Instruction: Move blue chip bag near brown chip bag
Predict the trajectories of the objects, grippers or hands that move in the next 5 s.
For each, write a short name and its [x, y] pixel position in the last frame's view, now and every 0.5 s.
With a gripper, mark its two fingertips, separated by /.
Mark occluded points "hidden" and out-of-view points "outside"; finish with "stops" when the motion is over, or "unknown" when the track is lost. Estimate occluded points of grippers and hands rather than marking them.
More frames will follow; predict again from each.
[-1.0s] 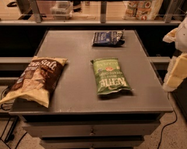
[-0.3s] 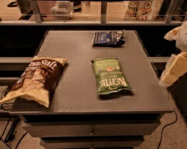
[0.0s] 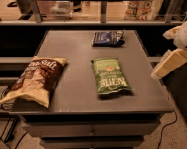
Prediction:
blue chip bag: [108, 39] [108, 39] [108, 39] [108, 39] [108, 39] [108, 39] [108, 39] [108, 39] [106, 38] [104, 38] [101, 37]
robot gripper: [153, 76]/[164, 35] [144, 66]/[158, 32] [136, 59]/[152, 28] [128, 54]/[143, 25] [119, 48]/[136, 24] [113, 45]/[129, 26] [111, 43]/[124, 29] [108, 44]/[121, 31] [110, 44]/[118, 33] [112, 41]/[115, 36] [112, 36]/[113, 33]

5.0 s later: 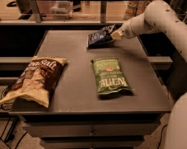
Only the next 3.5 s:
blue chip bag: [101, 37] [96, 37] [93, 39] [88, 42] [76, 47] [68, 50] [67, 51] [66, 52]
robot gripper: [112, 36]/[113, 33] [106, 27]/[107, 24] [102, 26]/[103, 23] [96, 31]/[97, 27] [82, 41]/[83, 37] [72, 51]/[74, 46] [69, 58]/[73, 48] [67, 63]/[72, 49]

